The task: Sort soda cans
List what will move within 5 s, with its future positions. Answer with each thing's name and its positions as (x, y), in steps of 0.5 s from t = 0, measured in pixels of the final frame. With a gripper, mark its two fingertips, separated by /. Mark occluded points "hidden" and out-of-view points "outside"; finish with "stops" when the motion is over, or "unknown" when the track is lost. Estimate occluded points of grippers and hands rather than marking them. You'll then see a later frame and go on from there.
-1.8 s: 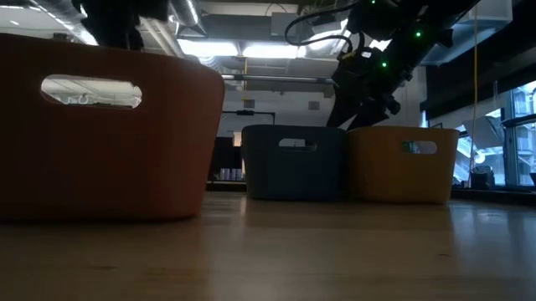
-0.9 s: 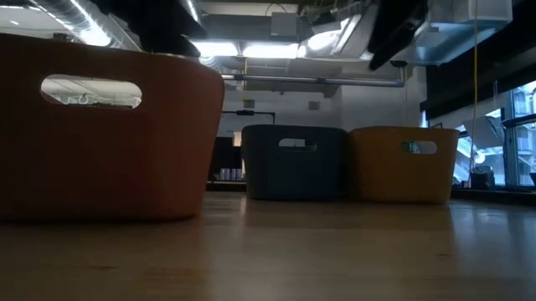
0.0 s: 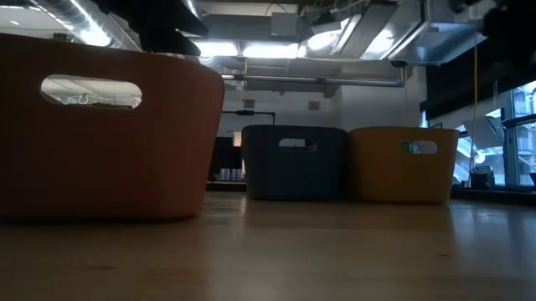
red and white soda can: hidden hidden hidden hidden hidden (348, 35) (240, 33) (220, 27) (208, 31) (197, 52) (163, 105)
left gripper: (209, 33)/(201, 54) (208, 33)/(200, 54) (207, 32)/(200, 54) (207, 32)/(200, 54) (205, 27)/(200, 51) (197, 7)/(198, 33) (185, 0)/(191, 9) (181, 0)/(184, 18) (171, 0)/(176, 38) (141, 0)/(148, 21) (134, 0)/(143, 15)
right gripper: (513, 65)/(532, 74) outside outside outside outside (353, 7)/(369, 24) (246, 15)/(264, 33) (223, 3)/(245, 24) (192, 4)/(233, 19) (173, 21)/(222, 36) (145, 79)/(189, 96)

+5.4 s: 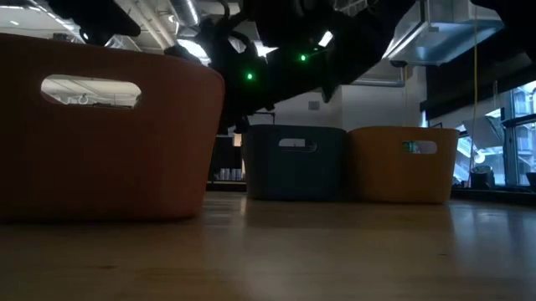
left gripper: (134, 0)/(141, 33) (135, 0)/(142, 32) (135, 0)/(143, 32) (136, 0)/(144, 32) (137, 0)/(145, 33) (148, 0)/(157, 38) (159, 0)/(169, 42) (163, 0)/(173, 44) stops
right gripper: (141, 113)/(180, 130) (168, 77)/(203, 92) (195, 40)/(226, 55) (235, 25)/(257, 44) (294, 43)/(301, 74) (333, 73)/(344, 88) (373, 104)/(388, 101) (390, 124)/(409, 117) (391, 138)/(414, 134) (391, 151)/(416, 147) (390, 163)/(415, 158)

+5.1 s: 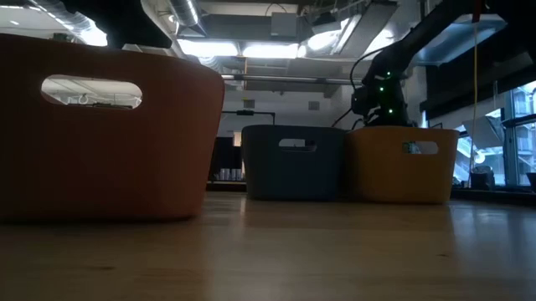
red and white soda can: hidden hidden (411, 131) (369, 105) (309, 72) (250, 41) (207, 27) (195, 18) (184, 17) stops
left gripper: (162, 0)/(173, 44) (162, 0)/(173, 44) (163, 0)/(173, 43) (163, 0)/(173, 43) (163, 0)/(174, 43) (168, 0)/(176, 29) (170, 0)/(175, 10) (165, 0)/(170, 3) (161, 0)/(165, 0) (158, 0)/(163, 3) (157, 0)/(163, 9)
right gripper: (389, 166)/(415, 161) (392, 166)/(411, 161) (405, 130)/(418, 125) (365, 103)/(378, 99) (309, 63)/(322, 68) (252, 28)/(268, 39) (213, 13)/(230, 27) (203, 4)/(219, 18) (191, 0)/(208, 16) (185, 0)/(206, 14) (183, 0)/(210, 10)

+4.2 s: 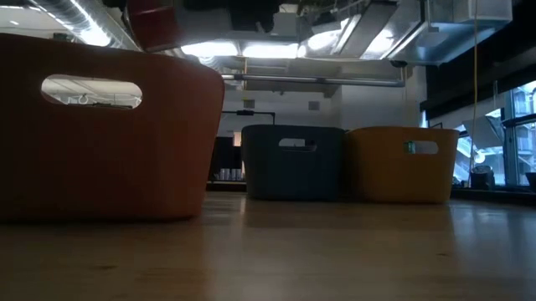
red and white soda can: (179, 18) (183, 18) (186, 18) (189, 18) (178, 39) (165, 74) (157, 119) (157, 129) (147, 135) stops
left gripper: (159, 0)/(163, 0) (158, 0)/(163, 6) (156, 0)/(163, 11) (155, 0)/(163, 17) (148, 0)/(156, 16) (142, 0)/(150, 17) (141, 0)/(150, 24) (142, 0)/(151, 26) (137, 0)/(145, 26) (110, 0)/(112, 22) (71, 0)/(52, 25)
right gripper: (186, 0)/(204, 17) (184, 0)/(208, 13) (182, 0)/(212, 8) (180, 0)/(216, 4) (168, 7)/(208, 21) (152, 32)/(194, 53) (142, 82)/(184, 91) (151, 84)/(191, 90) (187, 31)/(205, 61) (215, 10)/(222, 47) (226, 10)/(234, 54)

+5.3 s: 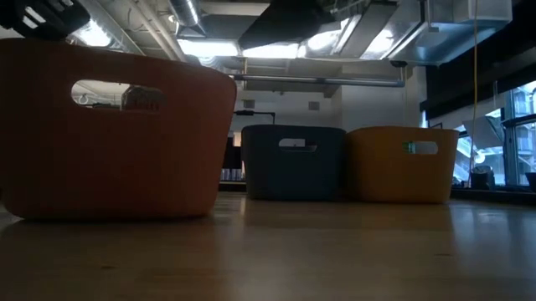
orange plastic basket: (115, 130) (117, 131) (120, 134) (119, 140) (153, 152) (173, 157) (168, 157) stops
red and white soda can: (147, 135) (149, 136) (151, 139) (149, 142) (147, 156) hidden hidden hidden hidden hidden hidden
left gripper: (84, 13)/(54, 43) (93, 27)/(54, 51) (89, 55)/(38, 65) (54, 92)/(28, 99) (107, 124)/(95, 130) (134, 144)/(124, 150) (132, 118)/(124, 122) (137, 80)/(131, 84) (156, 76)/(141, 75) (142, 81)/(127, 81) (135, 101)/(120, 95)
right gripper: (233, 0)/(238, 47) (234, 0)/(239, 47) (230, 5)/(239, 52) (218, 19)/(239, 64) (217, 38)/(239, 73) (216, 48)/(237, 75) (230, 73)/(243, 88) (257, 113)/(263, 115) (268, 122)/(274, 129) stops

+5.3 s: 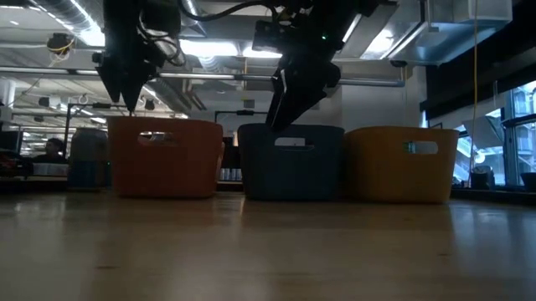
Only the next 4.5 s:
blue and white soda can: (87, 160) (87, 160) (87, 160) (90, 153) (106, 118) (141, 84) (205, 64) (245, 55) (261, 49) (267, 51)
left gripper: (131, 114)/(116, 104) (123, 125)/(106, 120) (114, 136)/(96, 137) (109, 139)/(91, 143) (118, 104)/(104, 112) (146, 69)/(133, 77) (202, 49)/(188, 56) (237, 42)/(222, 49) (251, 36)/(236, 44) (270, 30)/(249, 41)
right gripper: (267, 126)/(275, 132) (267, 121)/(275, 126) (267, 117)/(275, 121) (271, 110)/(280, 113) (295, 95)/(304, 97) (322, 72)/(320, 87) (305, 47)/(309, 65) (285, 40)/(297, 50) (285, 43)/(296, 48) (285, 65)/(293, 70)

